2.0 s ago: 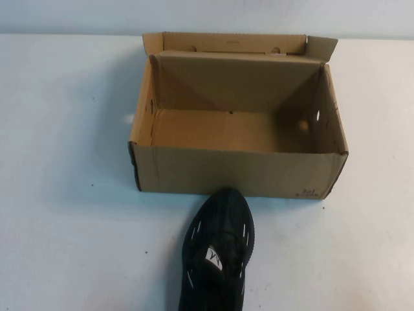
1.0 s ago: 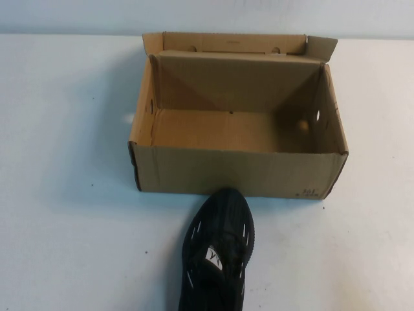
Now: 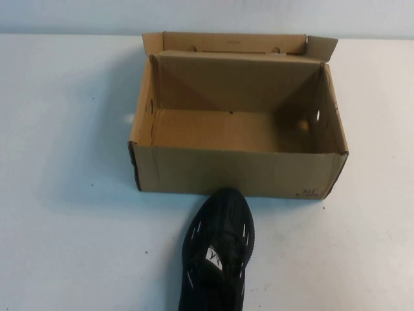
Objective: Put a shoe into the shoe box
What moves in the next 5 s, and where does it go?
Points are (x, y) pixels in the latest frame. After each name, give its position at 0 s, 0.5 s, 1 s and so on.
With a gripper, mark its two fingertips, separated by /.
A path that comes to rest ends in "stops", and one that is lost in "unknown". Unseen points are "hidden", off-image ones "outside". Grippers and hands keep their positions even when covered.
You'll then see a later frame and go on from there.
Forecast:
black sneaker: (215, 262) (215, 262) (215, 262) (215, 262) (215, 262) (215, 262) (215, 262) (205, 263) (186, 263) (147, 242) (140, 200)
robot's left gripper: outside outside outside outside outside outside outside outside outside outside outside/(37, 231)
robot's right gripper: outside outside outside outside (396, 156)/(396, 156) (303, 237)/(303, 237) (225, 282)/(242, 253) (217, 273)/(226, 248) (186, 258)/(187, 256) (144, 225)/(145, 223) (156, 143)/(157, 142)

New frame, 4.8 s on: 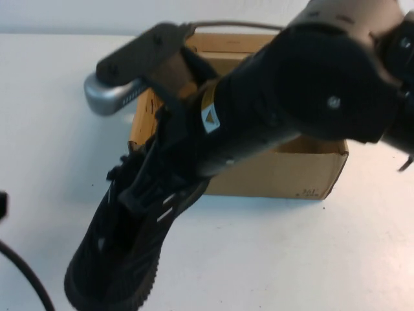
black sneaker: (137, 217) (144, 175) (141, 145) (125, 139) (122, 141) (135, 139) (140, 143) (138, 176) (139, 177) (155, 179) (170, 198)
robot's left gripper: outside/(1, 204) (3, 180)/(54, 241) (28, 153)/(76, 206) (49, 138)/(92, 184) (65, 137)/(105, 175) (81, 149)/(90, 158) (84, 155)/(87, 157) (84, 167)/(86, 169) (78, 154)/(79, 156) (94, 152)/(96, 154) (109, 177)/(110, 180)
robot's right gripper: (151, 175)/(153, 174) (163, 126)/(164, 125) (157, 103)/(158, 102) (141, 85)/(143, 85) (132, 83)/(134, 83) (127, 84)/(128, 84) (135, 88)/(136, 87) (108, 101)/(130, 86) (138, 99)/(151, 58) (218, 98)/(226, 47) (213, 202)/(225, 145)

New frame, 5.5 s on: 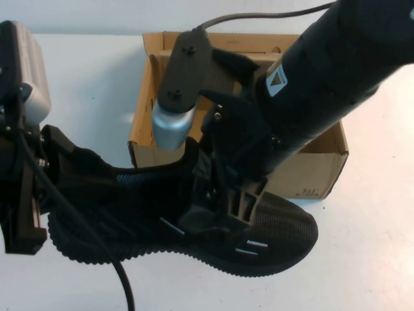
black sneaker: (178, 217) (169, 217) (223, 200) (227, 149) (230, 98) (237, 92) (239, 104) (237, 116) (237, 121) (237, 124) (236, 121)
robot's left gripper: (117, 185)/(118, 188) (118, 177)/(120, 181) (116, 132)/(139, 177) (92, 124)/(103, 138) (87, 161)/(87, 161) (87, 162)/(87, 162) (87, 162)/(87, 162) (87, 163)/(87, 163) (88, 166)/(88, 166) (88, 171)/(88, 171) (14, 186)/(14, 186)
robot's right gripper: (186, 223)/(199, 172) (188, 200)/(189, 195) (223, 183)/(224, 178) (270, 75)/(272, 71) (236, 67)/(237, 63) (244, 75)/(245, 72) (236, 87)/(237, 84) (235, 102)/(236, 99) (233, 102)/(236, 94) (231, 69)/(242, 51) outside

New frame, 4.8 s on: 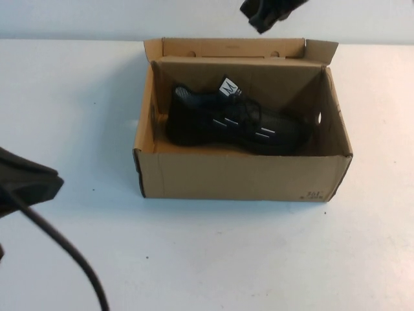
robot's left gripper: (59, 181)/(59, 181) outside outside outside outside outside outside outside outside outside outside
robot's right gripper: (247, 11)/(253, 2) outside outside outside outside outside outside outside outside outside outside

